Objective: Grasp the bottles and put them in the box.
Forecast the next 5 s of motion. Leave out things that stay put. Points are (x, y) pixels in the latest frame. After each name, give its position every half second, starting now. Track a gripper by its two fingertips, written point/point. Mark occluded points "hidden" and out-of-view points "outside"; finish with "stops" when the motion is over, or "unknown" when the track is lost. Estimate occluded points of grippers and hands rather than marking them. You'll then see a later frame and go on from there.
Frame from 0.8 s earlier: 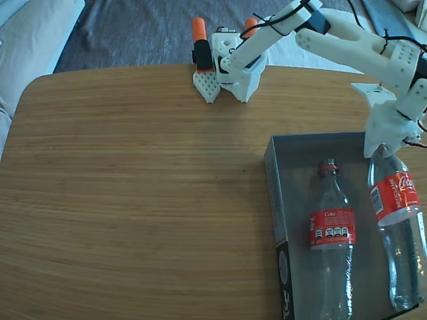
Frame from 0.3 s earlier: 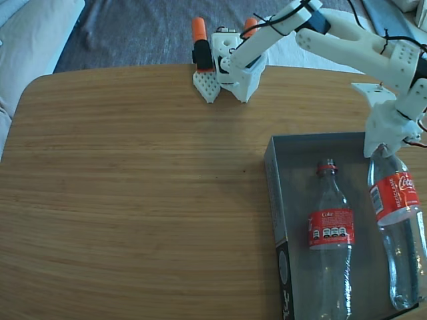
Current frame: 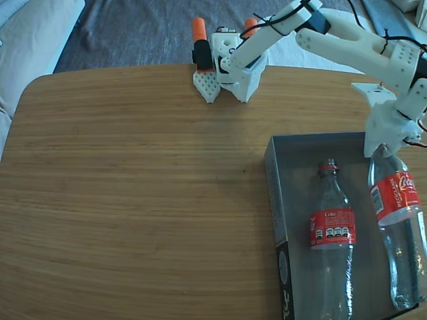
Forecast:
clear plastic Coca-Cola bottle with red label: (399, 226) (384, 227) (377, 226) stops
gripper: (370, 157)/(383, 156) (372, 158)/(391, 156) (372, 157)/(399, 155) (379, 180)/(411, 179) (363, 192)/(405, 205) (317, 220)/(367, 259) (249, 237)/(285, 294) (229, 245)/(261, 306) (217, 222)/(244, 285) (220, 212)/(232, 250) (222, 185)/(225, 195)

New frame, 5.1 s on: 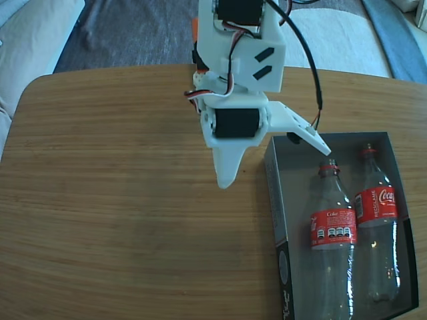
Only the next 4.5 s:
gripper: (222, 180)/(224, 185) (223, 162)/(223, 162) (224, 157)/(224, 157) (224, 152)/(224, 153) (224, 150)/(224, 150) (223, 151)/(223, 151) (228, 146)/(228, 146) stops

